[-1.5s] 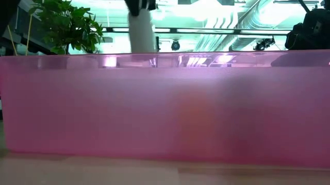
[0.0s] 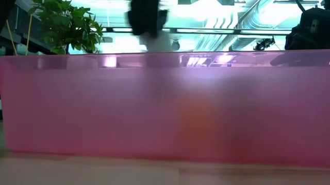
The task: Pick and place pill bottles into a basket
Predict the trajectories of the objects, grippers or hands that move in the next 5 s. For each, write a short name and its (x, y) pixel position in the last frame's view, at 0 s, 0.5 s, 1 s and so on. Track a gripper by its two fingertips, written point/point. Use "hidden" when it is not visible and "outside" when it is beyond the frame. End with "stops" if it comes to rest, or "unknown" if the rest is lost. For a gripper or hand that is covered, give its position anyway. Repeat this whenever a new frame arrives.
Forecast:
white pill bottle: (160, 62) hidden hidden hidden hidden (200, 88) (206, 88) hidden hidden hidden hidden
left gripper: (157, 44)/(154, 39) (163, 63)/(163, 58) (168, 81)/(172, 78) (181, 84)/(188, 81) (179, 83)/(186, 80) (194, 83)/(202, 80) (198, 82)/(212, 76) (194, 73)/(212, 62) (164, 39)/(167, 27) (159, 3)/(159, 0) (158, 8)/(160, 0)

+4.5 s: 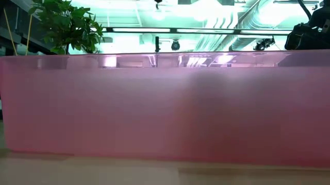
left gripper: (159, 3)/(159, 0) (158, 8)/(160, 0) (154, 9)/(161, 0) (151, 10)/(161, 0) (156, 30)/(170, 17) (155, 40)/(170, 28) (157, 52)/(175, 47) (161, 66)/(180, 64) (162, 76)/(181, 75) (163, 87)/(183, 87) (164, 94)/(182, 93)

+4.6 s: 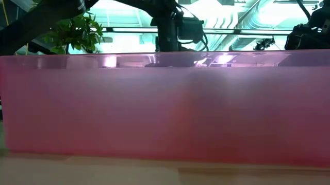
white pill bottle: hidden hidden hidden hidden hidden hidden hidden (180, 48) (186, 27) hidden hidden
left gripper: (163, 90)/(183, 89) (164, 95)/(182, 94) (164, 99)/(180, 99) (166, 100)/(178, 100) (167, 99)/(177, 99) (167, 98)/(177, 98) (170, 76)/(179, 75) (173, 50)/(182, 47) (179, 26)/(187, 20) outside outside

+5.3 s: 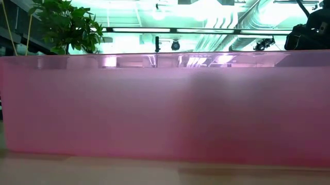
white pill bottle: hidden hidden hidden hidden hidden hidden (109, 17) (112, 35) (115, 62) hidden hidden
left gripper: outside outside outside outside outside outside (105, 5)/(99, 2) (112, 23)/(108, 14) (122, 55)/(119, 49) (144, 84)/(144, 81) (147, 96)/(148, 93)

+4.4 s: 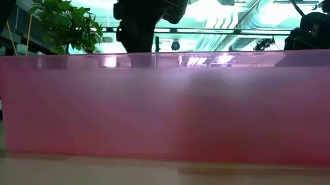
left gripper: (143, 82)/(143, 78) (146, 94)/(147, 90) (150, 105)/(152, 103) (150, 105)/(153, 102) (160, 76)/(162, 69) (181, 20)/(179, 4) outside outside (168, 18)/(178, 7) (172, 49)/(186, 41) (175, 66)/(190, 61)

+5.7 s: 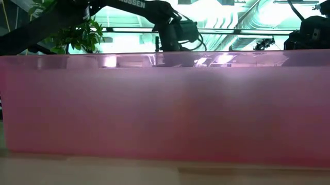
left gripper: (178, 86)/(194, 83) (179, 87)/(194, 85) (179, 90)/(193, 88) (177, 94)/(191, 93) (176, 99)/(189, 98) (176, 100)/(187, 99) (181, 95)/(190, 94) (183, 73)/(191, 71) (187, 30)/(194, 25) outside outside

